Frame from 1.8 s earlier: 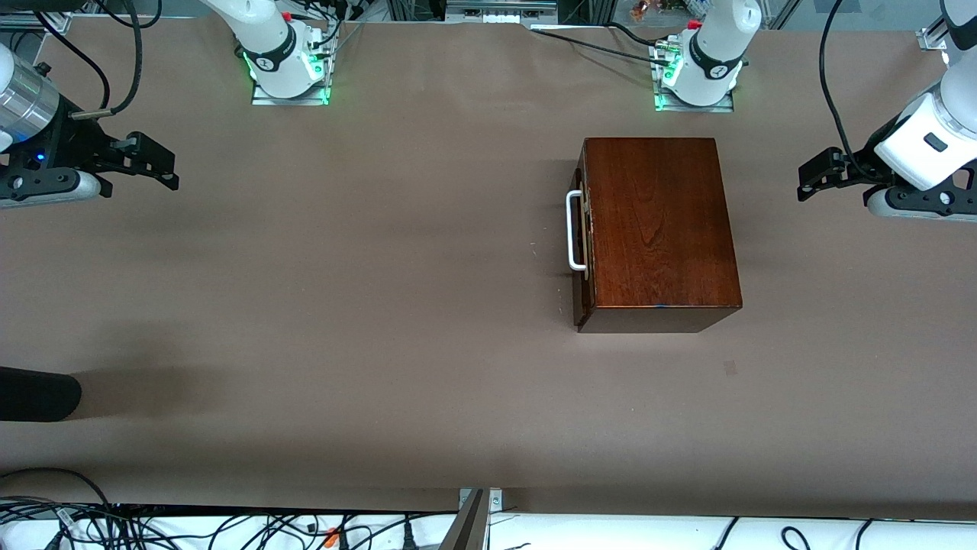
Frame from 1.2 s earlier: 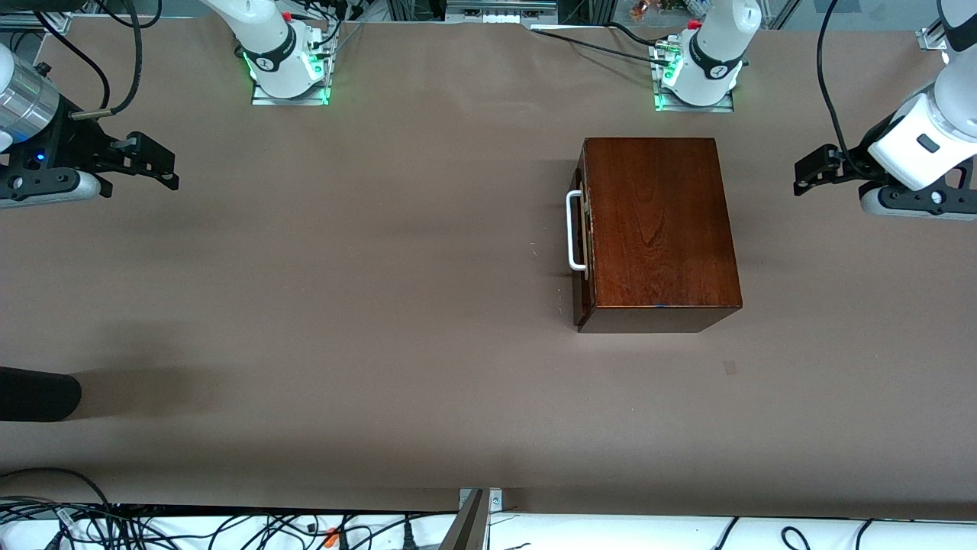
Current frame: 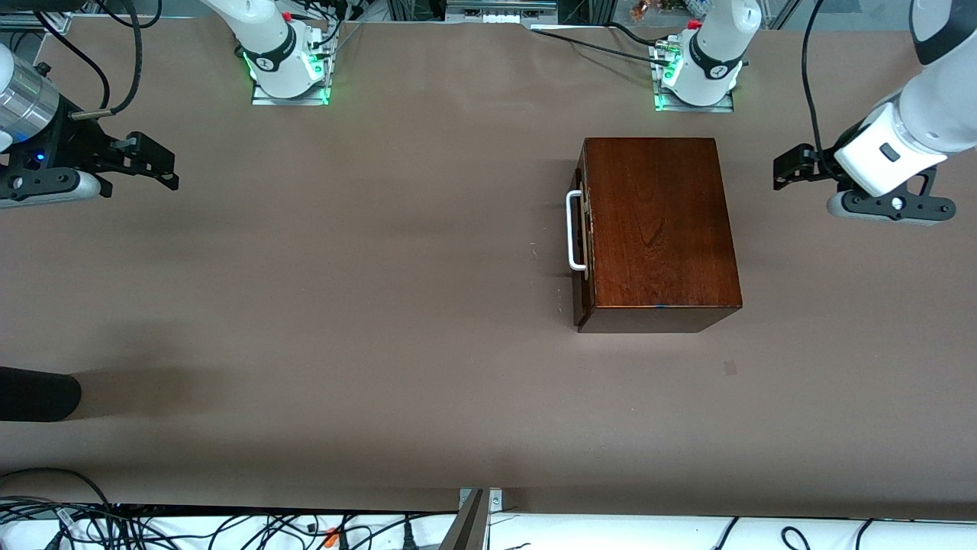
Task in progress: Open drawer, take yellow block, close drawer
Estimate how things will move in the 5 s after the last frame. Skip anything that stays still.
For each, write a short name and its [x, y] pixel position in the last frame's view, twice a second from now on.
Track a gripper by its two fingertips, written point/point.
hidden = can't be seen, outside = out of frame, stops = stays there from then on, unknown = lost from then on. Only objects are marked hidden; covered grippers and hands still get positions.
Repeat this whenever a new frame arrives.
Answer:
wooden drawer with white handle: [644, 231] [644, 231] [644, 231] [644, 231] [644, 231] [644, 231] [644, 231] [641, 231] [629, 231] [621, 231] [615, 231]
robot's left gripper: [775, 185]/[833, 191] [713, 192]/[770, 198] [600, 201]/[655, 203] [527, 211]/[574, 209] [528, 238]/[571, 236] [533, 244]/[574, 240] [534, 245]/[575, 239] [529, 248]/[570, 240] [510, 249]/[552, 241] [502, 249]/[544, 241] [497, 248]/[538, 240]

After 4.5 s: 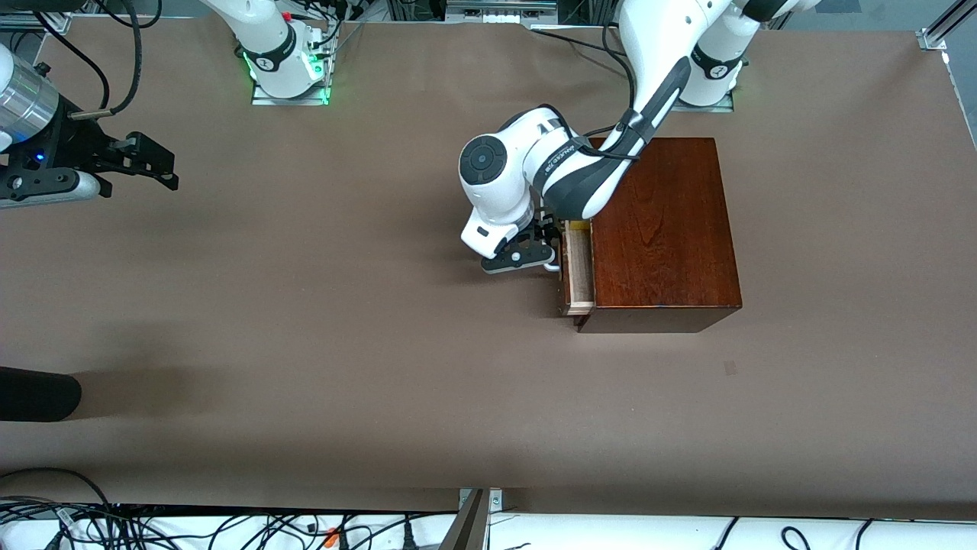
robot's left gripper: [502, 249]/[544, 241] [497, 248]/[538, 240] [495, 247]/[537, 239] [492, 247]/[534, 239] [492, 247]/[534, 239] [492, 247]/[533, 239] [491, 246]/[533, 238] [491, 239]/[533, 232] [484, 218]/[527, 211] [521, 217]/[572, 213] [671, 221]/[735, 225]
robot's right gripper: [112, 191]/[173, 185] [112, 191]/[173, 185] [112, 191]/[173, 185] [112, 191]/[173, 185] [112, 191]/[173, 185] [112, 191]/[173, 185] [112, 191]/[173, 185] [112, 191]/[173, 185] [112, 191]/[173, 185] [112, 191]/[173, 185] [160, 190]/[222, 176]

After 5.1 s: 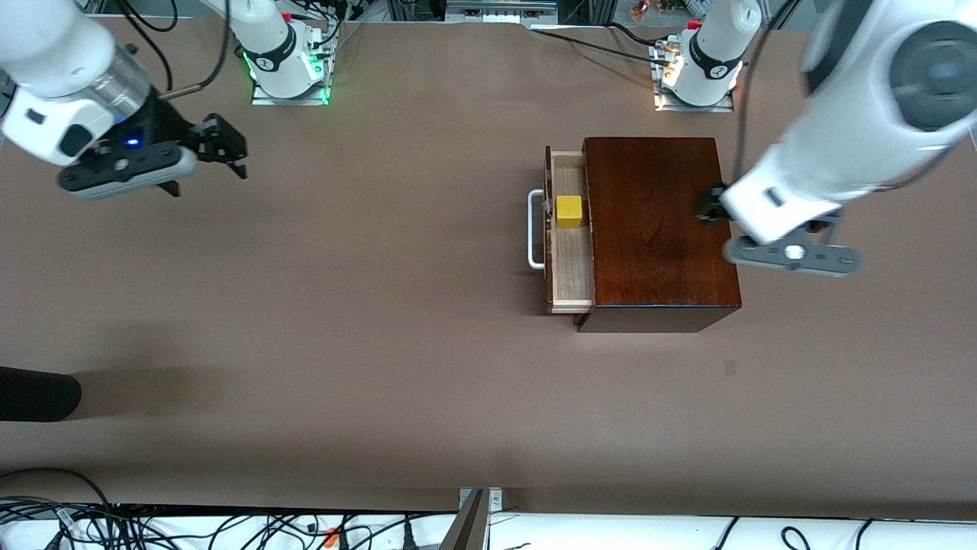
yellow block: [569, 211] [569, 211] [569, 211] [569, 211] [569, 211] [569, 211] [569, 211] [569, 212] [570, 208] [571, 194] [535, 195]
robot's left gripper: [708, 220]/[773, 229] [800, 194]/[863, 201] [820, 209]/[880, 213] [824, 195]/[886, 201] stops
robot's right gripper: [181, 191]/[242, 174] [297, 166]/[351, 137] [448, 177]/[484, 140] [549, 196]/[565, 159] [562, 213]/[568, 175] [563, 224]/[566, 187] [563, 227]/[565, 191] [563, 227]/[564, 207] [562, 225]/[563, 205] [562, 206]/[565, 183] [524, 207]/[534, 181]

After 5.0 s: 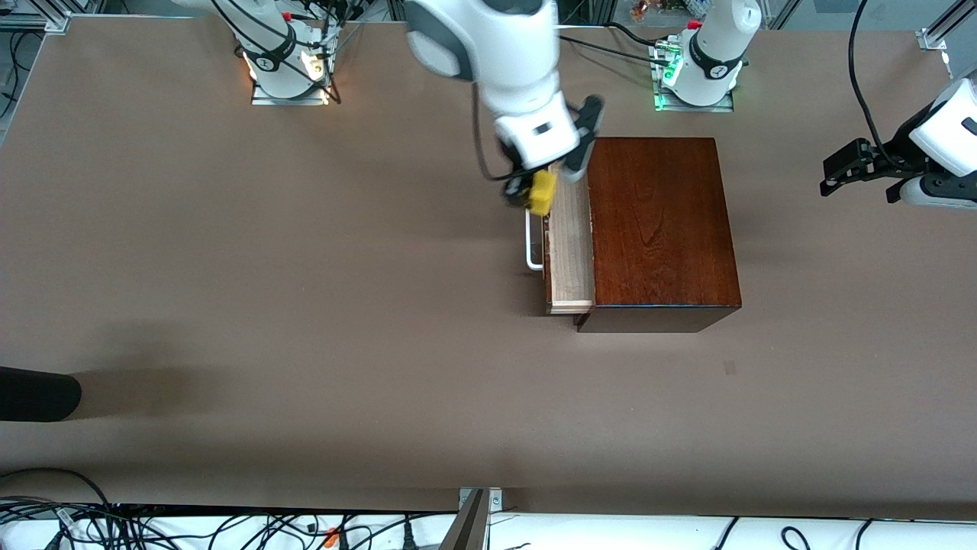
yellow block: [540, 192] [413, 256] [296, 283] [264, 296] [248, 307] [255, 316] stops
robot's right gripper: [527, 205]/[537, 180] [391, 266]/[414, 240] [272, 287]/[300, 264] [226, 294]/[254, 279] [229, 304]/[255, 294] [241, 313]/[265, 309] [245, 317]/[272, 314] [205, 317]/[250, 311] [147, 244]/[202, 236] [115, 198]/[175, 190] [107, 201]/[168, 193]

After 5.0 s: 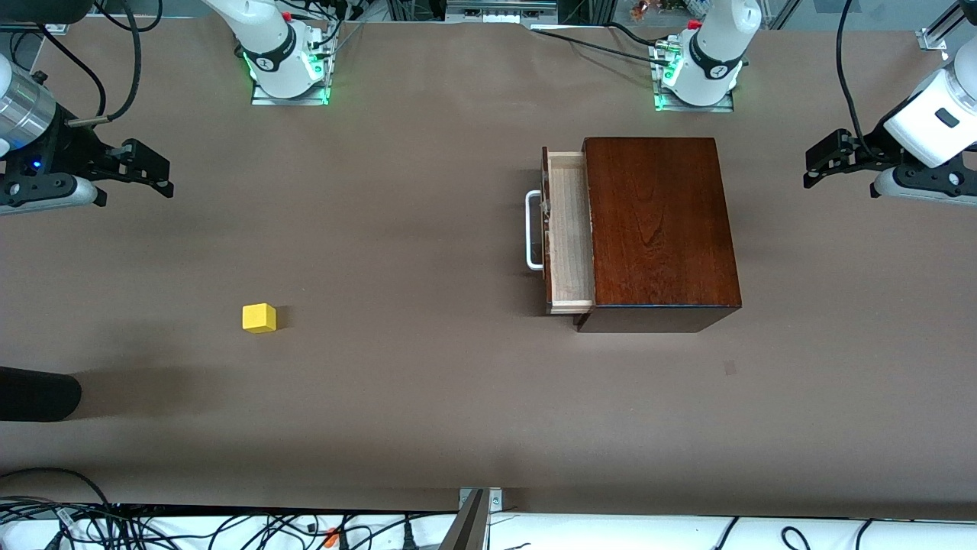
wooden drawer with white handle: [601, 231] [601, 231] [602, 231] [603, 231] [607, 231] [629, 231] [644, 231] stops
robot's left gripper: [805, 184]/[867, 192] [713, 172]/[767, 198] [561, 179]/[590, 221] [509, 210]/[512, 254] [522, 214]/[523, 257] [547, 213]/[547, 256] [562, 212]/[563, 256] [549, 195]/[561, 240] [612, 171]/[657, 207] [785, 202]/[848, 218] [817, 211]/[879, 212]

